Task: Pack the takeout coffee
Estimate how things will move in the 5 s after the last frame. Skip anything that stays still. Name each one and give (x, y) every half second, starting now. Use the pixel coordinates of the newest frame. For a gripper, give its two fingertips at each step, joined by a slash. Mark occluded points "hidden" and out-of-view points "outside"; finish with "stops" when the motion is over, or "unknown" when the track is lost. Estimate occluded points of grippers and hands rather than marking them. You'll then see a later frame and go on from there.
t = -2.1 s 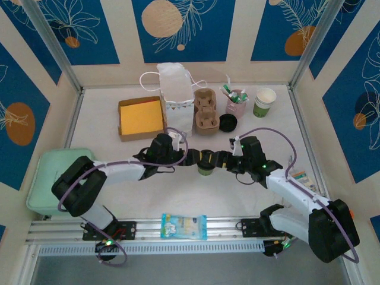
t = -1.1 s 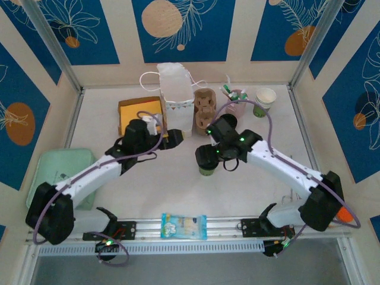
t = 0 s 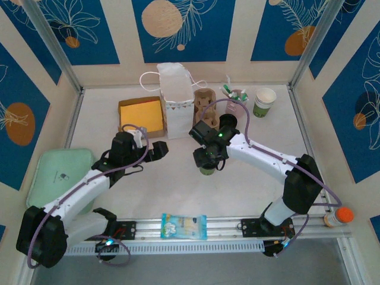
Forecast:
green coffee cup with black lid: (207, 163) (216, 157) (240, 145) (265, 138) stops
robot's left gripper: (152, 150)/(167, 146) (151, 150)/(166, 146) (150, 150)/(164, 146) (148, 150)/(163, 147) (148, 151)/(163, 147) (146, 151)/(161, 148) (144, 152)/(159, 148) (143, 152)/(158, 148) stops
robot's right gripper: (202, 160)/(218, 155) (211, 154)/(226, 150) (237, 140)/(252, 141) (261, 132)/(276, 136) (261, 133)/(278, 137) (262, 123)/(280, 128) (227, 116)/(238, 120) (218, 117)/(226, 120) (215, 119)/(223, 121) (214, 120)/(219, 121) (216, 120)/(217, 120)

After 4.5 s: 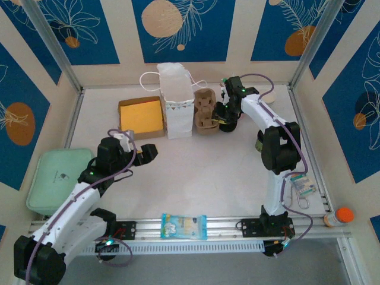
robot's right gripper: (214, 120)/(219, 121) (216, 120)/(217, 120) (217, 113)/(217, 113) (219, 116)/(219, 116) (221, 124)/(222, 125) (219, 125)/(224, 126) (215, 111)/(224, 112) (208, 112)/(218, 111) (206, 111)/(217, 110) stops

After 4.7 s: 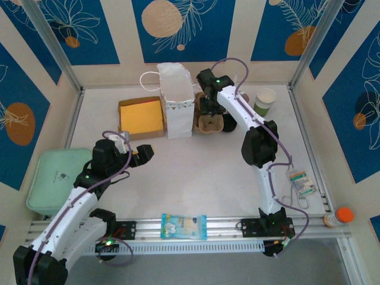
brown pulp cup carrier: (210, 112) (211, 112) (213, 111) (220, 111) (232, 112) (234, 112) (238, 114) (242, 115) (245, 116) (222, 110) (199, 103)
white paper bag: (177, 100) (177, 100) (177, 100) (177, 100) (177, 100) (177, 100) (180, 103) (185, 118) (190, 134) (191, 136) (192, 138)
robot's left gripper: (137, 153)/(152, 148) (136, 152)/(151, 148) (135, 152)/(150, 148) (134, 130)/(151, 127) (144, 98)/(160, 93) (157, 91)/(163, 90) (165, 93)/(165, 93) (171, 109)/(171, 109) (176, 131)/(176, 131) (165, 130)/(179, 125) (151, 109)/(168, 104)
robot's right gripper: (207, 113)/(216, 113) (208, 114)/(215, 113) (209, 113)/(215, 113) (220, 118)/(227, 117) (230, 113)/(237, 113) (231, 113)/(238, 113) (234, 116)/(241, 116) (239, 117)/(246, 117) (242, 118)/(250, 118) (227, 115)/(234, 113) (196, 106)/(203, 104)

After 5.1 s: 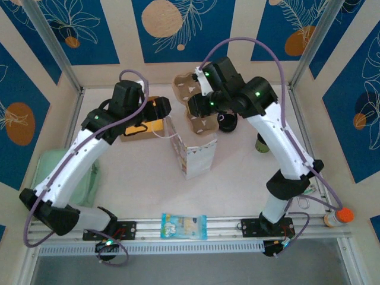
brown pulp cup carrier: (195, 103) (193, 109) (191, 115) (191, 117) (192, 117) (192, 118) (191, 121) (191, 124) (191, 130) (192, 136) (193, 142)
robot's left gripper: (149, 109)/(167, 105) (153, 122)/(163, 120) (157, 122)/(160, 121) (157, 124)/(158, 123) stops
robot's right gripper: (193, 107)/(200, 104) (185, 112)/(190, 110) (185, 117)/(191, 115) (187, 119)/(192, 117) (189, 119)/(194, 117) (190, 117)/(195, 115) (189, 121)/(193, 119) (189, 126)/(193, 124) (190, 132)/(194, 130) (190, 136)/(193, 134) (190, 143)/(194, 141)

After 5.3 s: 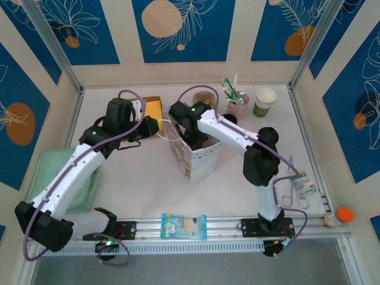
brown pulp cup carrier: (194, 145) (193, 150) (191, 154) stops
white paper bag: (192, 141) (192, 142) (190, 143) (186, 145) (186, 145) (187, 144) (189, 144) stops
robot's left gripper: (156, 126)/(158, 125) (156, 125)/(157, 124) (155, 124)/(156, 124) (154, 125)/(155, 124) (148, 126)/(156, 124) (147, 121)/(160, 119) (164, 120)/(174, 117) (163, 115)/(177, 110) (143, 114)/(161, 112) (139, 128)/(157, 128) (138, 135)/(157, 134)
robot's right gripper: (190, 149)/(194, 147) (189, 156)/(195, 153) (185, 159)/(198, 153) (179, 143)/(196, 134) (188, 125)/(207, 117) (207, 128)/(225, 122) (199, 145)/(213, 142) (216, 131)/(240, 129) (245, 117)/(269, 123) (255, 121)/(278, 128) (257, 123)/(278, 131)

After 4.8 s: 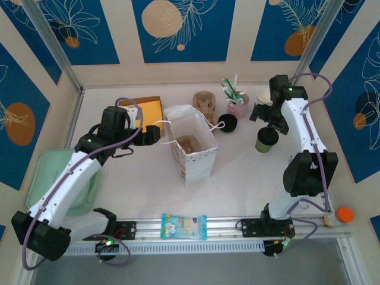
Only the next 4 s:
robot's left gripper: (139, 133)/(157, 132) (137, 138)/(156, 137) stops
robot's right gripper: (257, 122)/(278, 131) (256, 123)/(277, 132) (257, 125)/(278, 133) (259, 130)/(280, 137) (256, 129)/(277, 136) (258, 128)/(280, 133) (257, 131)/(279, 136) (258, 133)/(279, 137) (257, 135)/(279, 139)

